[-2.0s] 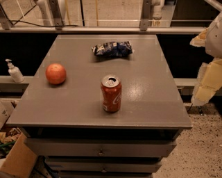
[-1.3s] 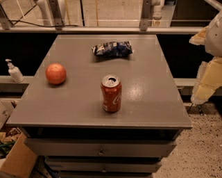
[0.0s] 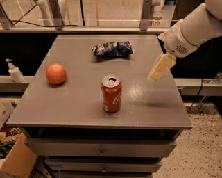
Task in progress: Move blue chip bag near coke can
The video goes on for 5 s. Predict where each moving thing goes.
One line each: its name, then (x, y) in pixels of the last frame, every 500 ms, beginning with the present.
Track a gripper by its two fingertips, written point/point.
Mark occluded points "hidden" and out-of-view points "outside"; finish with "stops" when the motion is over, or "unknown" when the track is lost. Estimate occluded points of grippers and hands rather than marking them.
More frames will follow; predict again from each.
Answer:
blue chip bag: (113, 49) (113, 49) (113, 49) (113, 49) (113, 49) (113, 49) (113, 49) (114, 47) (114, 46) (124, 45) (131, 46)
robot gripper with yellow fingers: (149, 80)/(159, 37) (143, 74)/(155, 35) (138, 73)/(152, 38) (132, 69)/(149, 40) (126, 63)/(146, 39) (118, 59)/(137, 39) (110, 58)/(127, 41) (114, 54)/(124, 44) (118, 50)/(121, 46) (129, 47)/(131, 44) (137, 47)/(139, 45)

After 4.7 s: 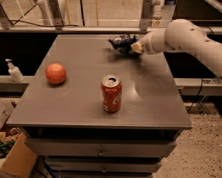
blue chip bag: (126, 45) (133, 46) (138, 54) (143, 64) (147, 74) (151, 80) (150, 80) (147, 79) (141, 83) (136, 87) (135, 88)
red coke can: (111, 94) (111, 94) (111, 94) (111, 94) (111, 94) (111, 94) (111, 94) (111, 94) (110, 95) (107, 96) (106, 97)
robot gripper with yellow fingers: (131, 46)/(134, 44) (140, 48)/(142, 45) (146, 55)/(148, 52) (152, 65)/(154, 61) (159, 74)/(161, 68) (162, 80)/(166, 72) (162, 81)/(167, 71) (159, 80)/(165, 70) (152, 83)/(159, 72) (146, 87)/(152, 76) (145, 87)/(150, 76)

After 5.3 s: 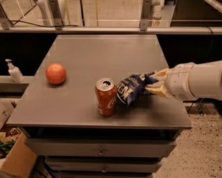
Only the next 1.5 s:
blue chip bag: (135, 88) (137, 90) (138, 92) (139, 92)
robot gripper with yellow fingers: (145, 87)/(151, 76) (144, 90)/(151, 74) (144, 102)/(157, 65) (147, 110)/(164, 57)

